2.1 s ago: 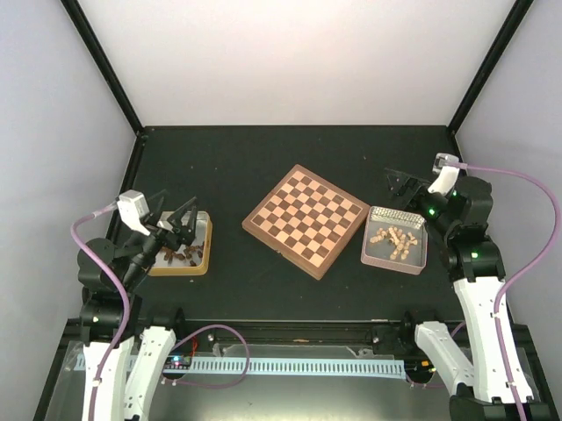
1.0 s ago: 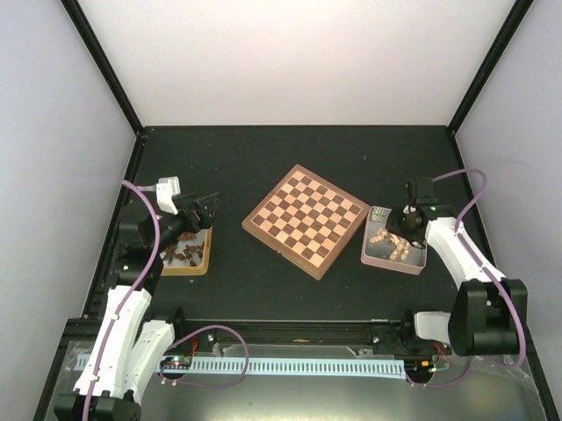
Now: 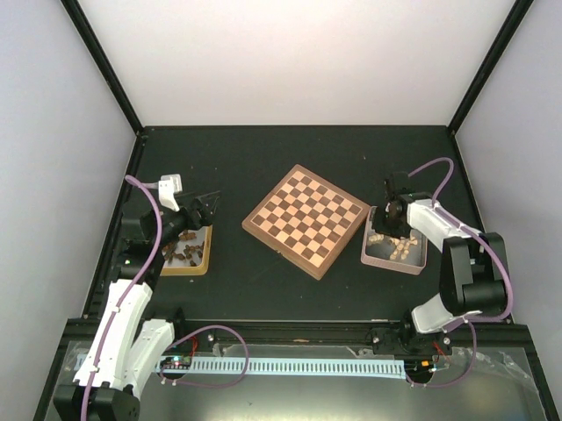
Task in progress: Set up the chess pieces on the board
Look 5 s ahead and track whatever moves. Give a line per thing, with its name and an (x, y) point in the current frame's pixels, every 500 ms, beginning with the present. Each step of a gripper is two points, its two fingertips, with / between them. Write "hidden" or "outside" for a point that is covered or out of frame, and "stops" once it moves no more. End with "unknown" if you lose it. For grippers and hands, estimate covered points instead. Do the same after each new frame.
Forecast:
left gripper: (220, 191)/(219, 198) (221, 191)/(219, 198) (222, 191)/(220, 198) (230, 193)/(229, 200) (265, 205)/(264, 209) (329, 212)/(329, 215) (359, 222)/(358, 226) (381, 230)/(380, 234) (393, 227)/(392, 232) (395, 229)/(394, 233) (381, 232)/(379, 236)
right gripper: (373, 227)/(377, 233) (372, 228)/(376, 234) (371, 230)/(375, 235) (370, 230)/(374, 235) (372, 227)/(376, 233) (374, 229)/(377, 235) (379, 228)/(380, 234) (386, 222)/(388, 227) (394, 217)/(394, 223) (401, 218)/(401, 223) (396, 219)/(397, 225)

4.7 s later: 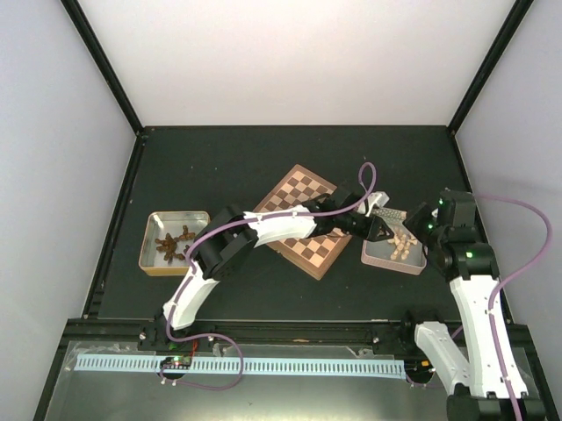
light wooden chess knight: hidden (354, 228) (262, 207) (211, 194) (202, 194) (201, 195) (225, 194) (251, 199) (254, 194) (253, 192) (276, 203)
left gripper: (394, 233)/(393, 237) (351, 226)/(350, 230) (261, 203)/(263, 209) (212, 192)/(216, 196) (203, 192)/(208, 195) (203, 193)/(207, 196) (224, 192)/(229, 196) (249, 196)/(251, 200) (252, 192)/(255, 196) (253, 194)/(256, 198) (238, 201)/(239, 207)
right gripper: (404, 220)/(405, 225) (376, 215)/(377, 221) (313, 204)/(315, 210) (262, 211)/(266, 217) (250, 217)/(255, 221) (249, 216)/(255, 220) (270, 192)/(272, 201) (270, 203)/(270, 208) (259, 199)/(259, 203) (256, 197)/(256, 201) (279, 206)/(279, 211)

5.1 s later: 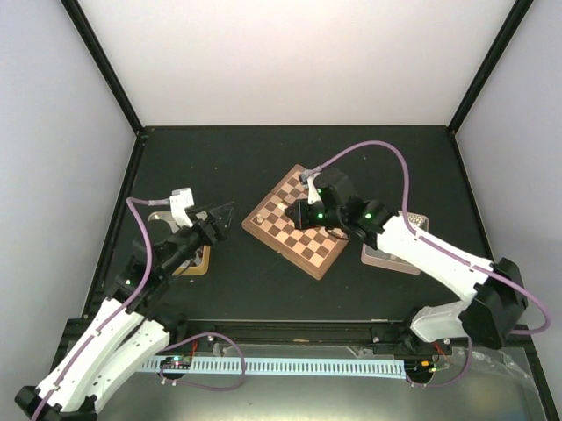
light wooden chess knight: (282, 206) hidden hidden hidden hidden hidden hidden hidden hidden (265, 225) (265, 225)
left gripper: (234, 203)/(234, 209) (230, 211)/(229, 218) (228, 211)/(228, 218) (228, 210)/(228, 217) (226, 210)/(226, 216) (225, 210)/(225, 216) (225, 210)/(225, 216) (225, 210)/(225, 216) (225, 210)/(225, 216) (228, 210)/(227, 216) (236, 209)/(235, 215)
right gripper: (285, 208)/(285, 213) (299, 238)/(305, 244) (297, 237)/(302, 242) (291, 235)/(296, 241) (264, 229)/(269, 234) (257, 231)/(262, 235) (257, 231)/(262, 235) (255, 231)/(261, 234) (255, 230)/(261, 234) (279, 220)/(284, 226) (317, 217)/(321, 224)

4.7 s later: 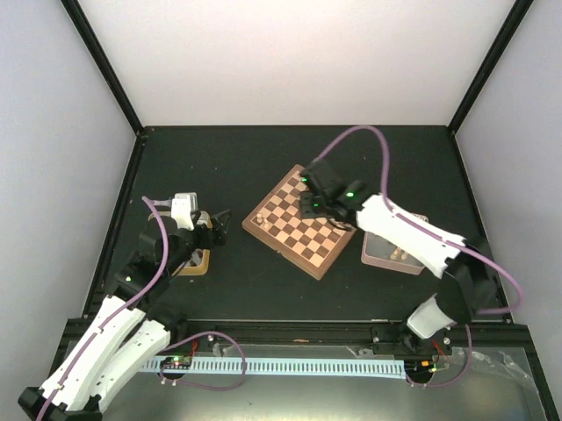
left gripper: (230, 210)/(229, 216) (241, 209)/(240, 215) (252, 208)/(251, 214) (259, 204)/(258, 210) (261, 199)/(260, 205) (254, 198)/(253, 205) (240, 197)/(239, 204) (235, 199)/(234, 205) stops
right gripper: (300, 210)/(303, 218) (333, 222)/(337, 230) (365, 234)/(370, 241) (382, 234)/(386, 240) (374, 222)/(377, 227) (333, 224)/(336, 230) (284, 239)/(287, 244) (275, 242)/(280, 247) (275, 241)/(280, 246) (275, 239)/(280, 245) (280, 233)/(285, 239)

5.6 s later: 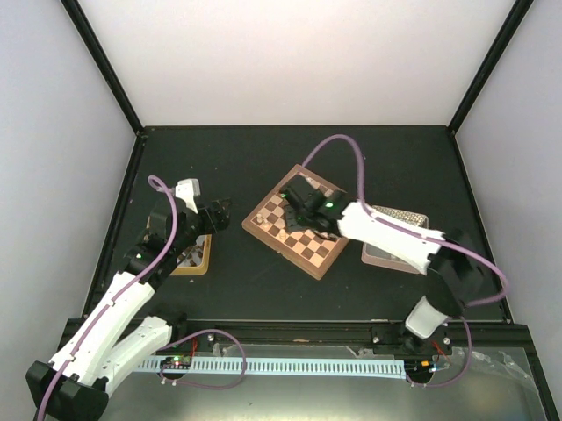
right gripper: (285, 226)/(291, 232) (341, 226)/(346, 232) (380, 231)/(385, 237) (384, 233)/(388, 238) (378, 225)/(381, 230) (335, 230)/(339, 235) (284, 244)/(288, 249) (279, 240)/(283, 245) (269, 231)/(274, 235) (264, 236)/(269, 240) (263, 235)/(267, 239)

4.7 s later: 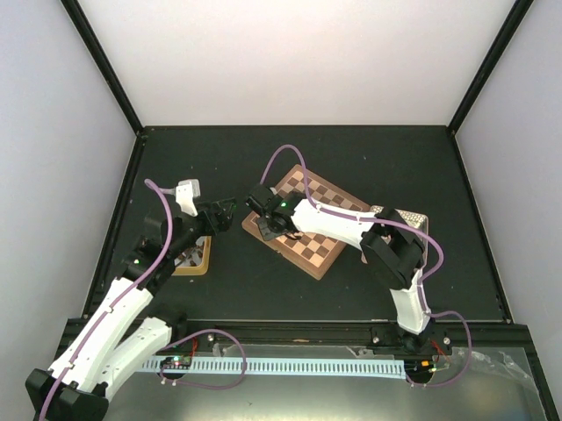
left gripper: (236, 197)/(235, 203) (236, 197)/(235, 203) (238, 197)/(238, 203) (241, 196)/(240, 202) (249, 191)/(248, 197) (249, 189)/(248, 195) (248, 188)/(247, 194) (245, 190)/(245, 196) (242, 190)/(242, 196) (235, 191)/(235, 197) (229, 192)/(229, 199)
right gripper: (263, 236)/(268, 240) (262, 233)/(267, 238) (314, 227)/(320, 233) (377, 223)/(382, 229) (389, 230)/(394, 236) (387, 227)/(392, 232) (386, 225)/(391, 231) (386, 225)/(391, 230) (383, 221)/(387, 226) (339, 212)/(342, 217) (281, 210)/(285, 214)

